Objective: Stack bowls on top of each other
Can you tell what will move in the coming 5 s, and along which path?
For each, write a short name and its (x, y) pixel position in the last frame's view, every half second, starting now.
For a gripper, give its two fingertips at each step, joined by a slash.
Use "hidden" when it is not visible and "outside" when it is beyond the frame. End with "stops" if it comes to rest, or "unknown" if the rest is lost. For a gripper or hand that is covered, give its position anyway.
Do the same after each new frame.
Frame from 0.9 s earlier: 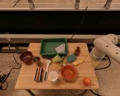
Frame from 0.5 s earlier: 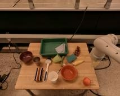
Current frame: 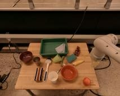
robot's right gripper: (92, 68)/(89, 57) (92, 68)/(89, 57) (92, 68)/(89, 57) (92, 68)/(88, 57) (86, 70)/(81, 60) (82, 71)/(76, 62) (80, 74)/(74, 65) (80, 77)/(73, 68) (79, 79)/(72, 70) (77, 79)/(71, 70) (75, 79)/(69, 71)

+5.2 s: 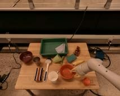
orange bowl: (68, 72) (68, 69) (69, 64) (66, 58) (66, 58) (63, 54) (51, 51) (39, 49) (32, 51) (26, 53) (27, 52)
robot's right gripper: (73, 78)/(70, 73) (72, 75)/(71, 74) (74, 70)/(74, 69) (71, 64)/(70, 64) (71, 65)/(71, 64) (68, 60)/(67, 59) (57, 55)/(56, 55) (45, 54)/(45, 53) (39, 55)/(38, 54) (34, 56)/(33, 56) (34, 55)/(33, 54)

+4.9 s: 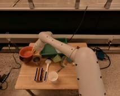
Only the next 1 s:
orange bowl: (27, 52) (26, 52) (24, 52)
robot's right gripper: (34, 55)/(33, 55) (35, 56)/(30, 53) (35, 58)/(25, 52)

